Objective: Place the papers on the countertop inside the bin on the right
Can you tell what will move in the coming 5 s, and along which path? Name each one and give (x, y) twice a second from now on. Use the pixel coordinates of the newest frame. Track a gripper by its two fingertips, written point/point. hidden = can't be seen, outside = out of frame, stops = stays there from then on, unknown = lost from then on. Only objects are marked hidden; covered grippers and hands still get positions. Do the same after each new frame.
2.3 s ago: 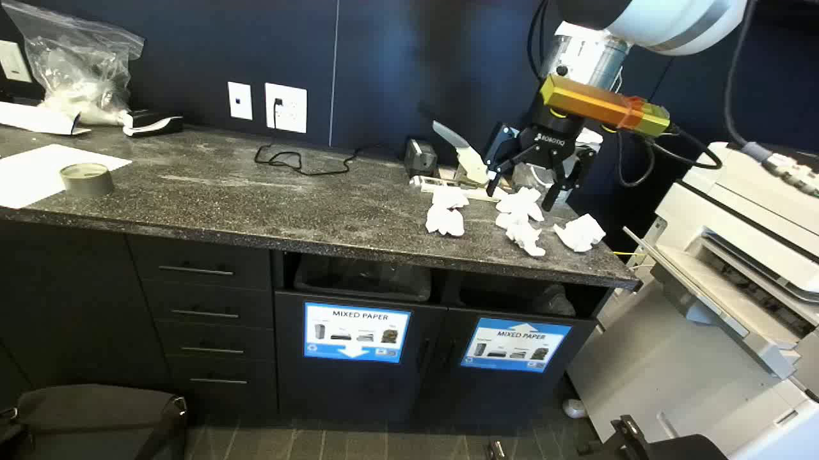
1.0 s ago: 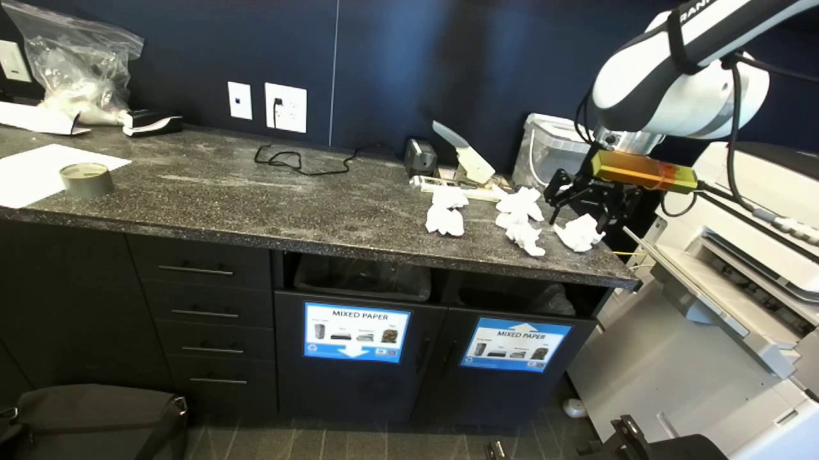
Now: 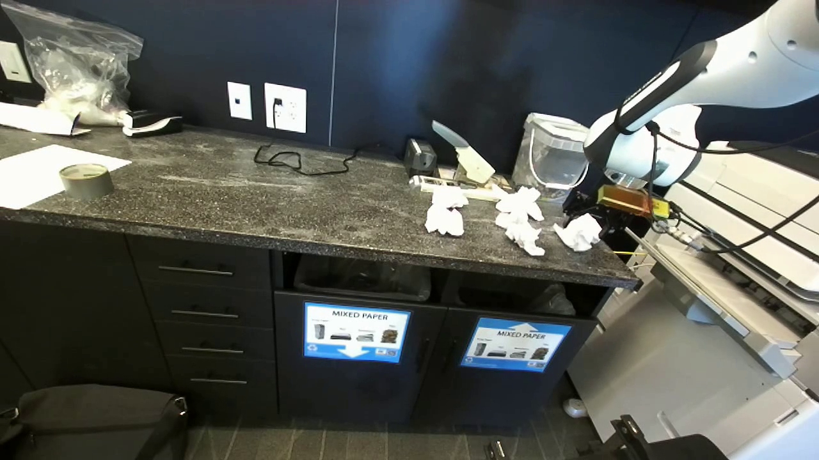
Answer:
crumpled white paper: (580, 233) (579, 233) (578, 234) (575, 235) (571, 235) (569, 237) (567, 241) (568, 247) (567, 261) (559, 281) (546, 293)
gripper: (599, 236)/(567, 227) (600, 237)/(569, 227) (599, 239)/(568, 230) (595, 242)/(566, 234) (584, 244)/(571, 240) (578, 247)/(574, 246) (576, 251)/(572, 250) (581, 255)/(576, 255) (580, 269)/(575, 268) (565, 293)/(560, 292) (532, 300)/(528, 300)

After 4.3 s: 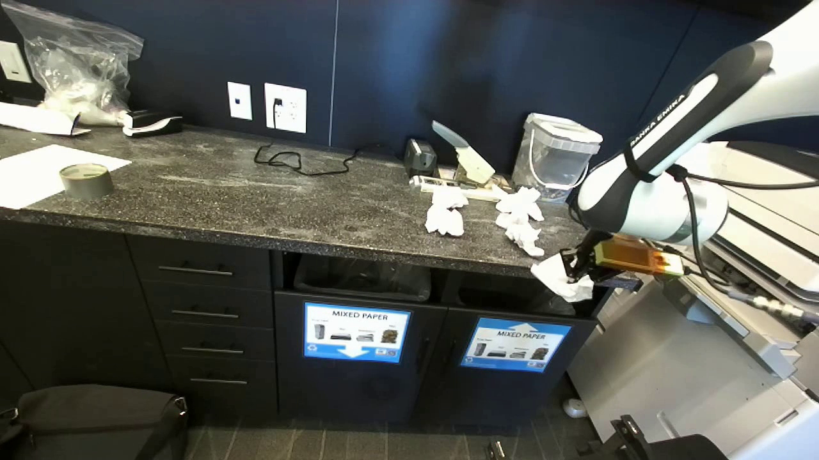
crumpled white paper: (563, 277) (550, 289) (538, 301) (525, 307) (519, 298) (517, 295) (514, 292) (511, 291) hidden hidden hidden
gripper: (575, 287)/(570, 286) (539, 296)/(534, 295) (532, 320)/(528, 320) (532, 317)/(528, 317) (525, 303)/(520, 303) (522, 300)/(518, 298) (515, 293)/(511, 292) (511, 292)/(508, 291) (519, 296)/(502, 289) (528, 298)/(502, 290) (536, 301)/(508, 296)

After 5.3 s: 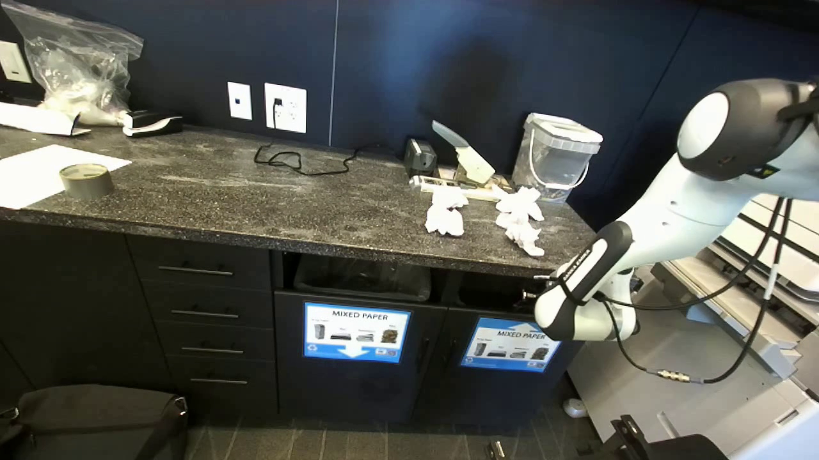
gripper: (543, 309)/(514, 306) (570, 311)/(539, 313) (578, 256)/(549, 260) (573, 208)/(547, 211) (555, 207)/(533, 209) (541, 217)/(521, 220) (528, 228)/(510, 233) (530, 226)/(513, 234) (530, 230)/(513, 238) (529, 234)/(513, 242) (528, 240)/(513, 247)

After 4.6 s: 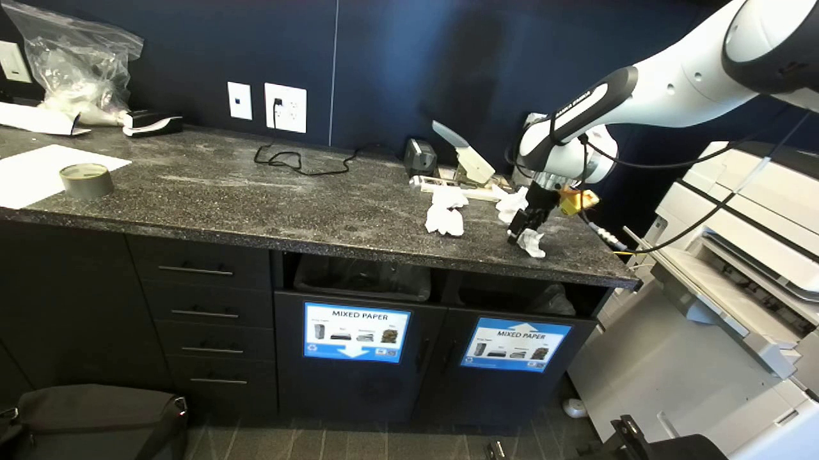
crumpled white paper: (522, 234) (521, 231) (521, 229) (522, 230) (528, 235) (542, 244) (551, 254) (555, 272) (547, 295) (535, 311) (534, 311)
gripper: (529, 236)/(513, 244) (527, 241)/(514, 247) (525, 243)/(521, 245) (525, 244)/(523, 245) (532, 250)/(530, 251) (546, 259)/(543, 260) (551, 268)/(549, 269) (551, 295)/(548, 295) (538, 308)/(535, 308) (526, 330)/(522, 329) (526, 315)/(522, 314)

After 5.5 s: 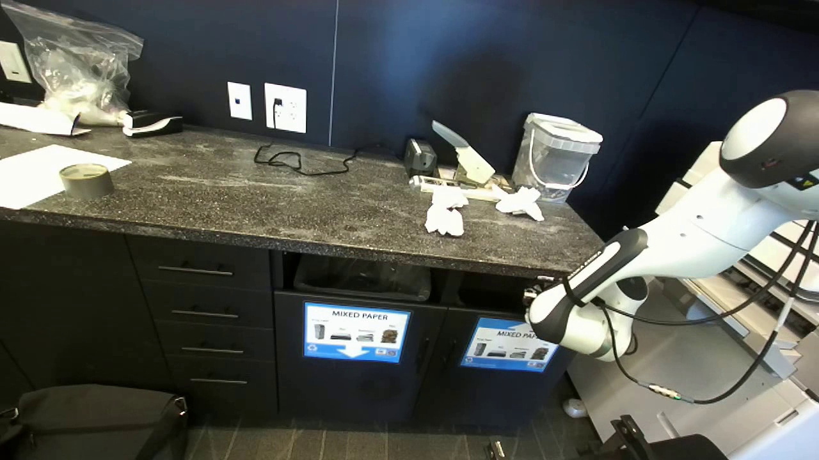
crumpled white paper: (537, 307) (530, 303) (523, 300) (518, 299) (511, 302) (505, 305) hidden hidden hidden hidden hidden
gripper: (528, 305)/(525, 304) (526, 301)/(522, 299) (519, 294)/(516, 292) (516, 297)/(513, 295) (518, 295)/(510, 291) (526, 299)/(503, 289) (536, 297)/(509, 291) (538, 301)/(511, 301) (557, 310)/(530, 314) (551, 278)/(526, 284) (520, 233)/(498, 237)

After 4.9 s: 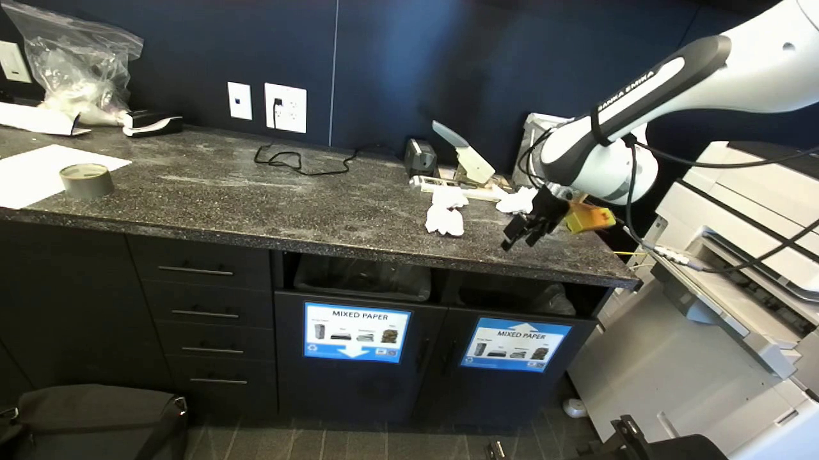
crumpled white paper: (444, 221) (444, 221) (444, 221) (444, 221) (444, 221) (444, 221) (444, 222) (444, 221) (444, 220) (457, 223) (478, 230)
gripper: (529, 245)/(507, 250) (493, 208)/(472, 211) (460, 193)/(439, 196) (446, 193)/(427, 203) (451, 199)/(435, 213) (454, 206)/(439, 220) (453, 211)/(438, 225) (450, 215)/(437, 226) (445, 220)/(441, 223) (449, 223)/(447, 225) (469, 226)/(466, 228)

